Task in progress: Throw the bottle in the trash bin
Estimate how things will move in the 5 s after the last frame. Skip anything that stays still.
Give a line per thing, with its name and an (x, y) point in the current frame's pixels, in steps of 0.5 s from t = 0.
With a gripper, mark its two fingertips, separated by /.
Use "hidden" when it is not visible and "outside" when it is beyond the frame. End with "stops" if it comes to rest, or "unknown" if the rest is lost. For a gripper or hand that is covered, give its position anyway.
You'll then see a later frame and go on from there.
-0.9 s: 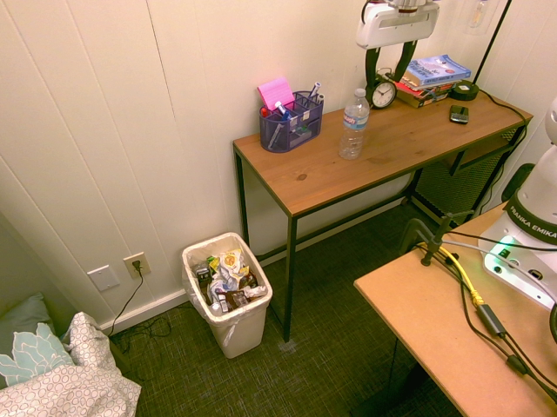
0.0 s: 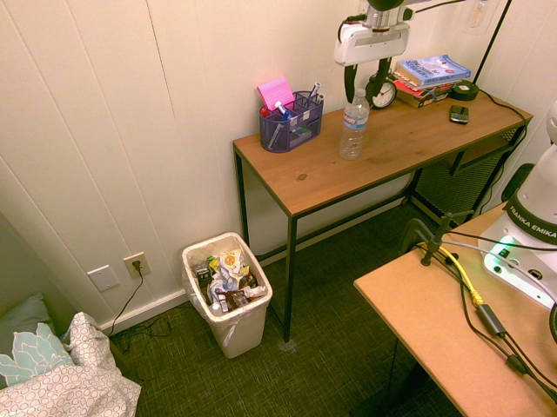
clear plastic water bottle: (353, 126) (353, 126) (353, 126) (356, 117) (358, 108) (357, 98) (312, 78) (252, 99) (221, 136) (214, 169) (212, 189)
robot gripper: (351, 102)/(375, 96) (345, 116)/(369, 109) (344, 119)/(367, 111) (348, 109)/(369, 101) (353, 98)/(371, 91) (354, 87)/(369, 80) (306, 68)/(322, 59) (244, 89)/(259, 79) (212, 127)/(225, 116) (204, 161)/(217, 148) (202, 182)/(215, 169)

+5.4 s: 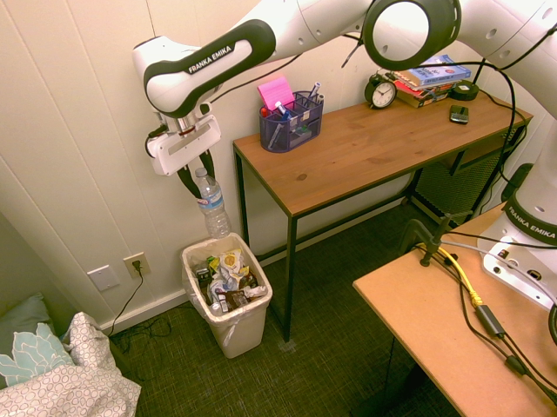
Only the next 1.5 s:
clear plastic water bottle: (211, 205) (210, 232) (210, 251) (210, 251)
robot gripper: (200, 199)/(214, 185) (193, 189)/(212, 174) (189, 163)/(212, 148) (191, 107)/(218, 95)

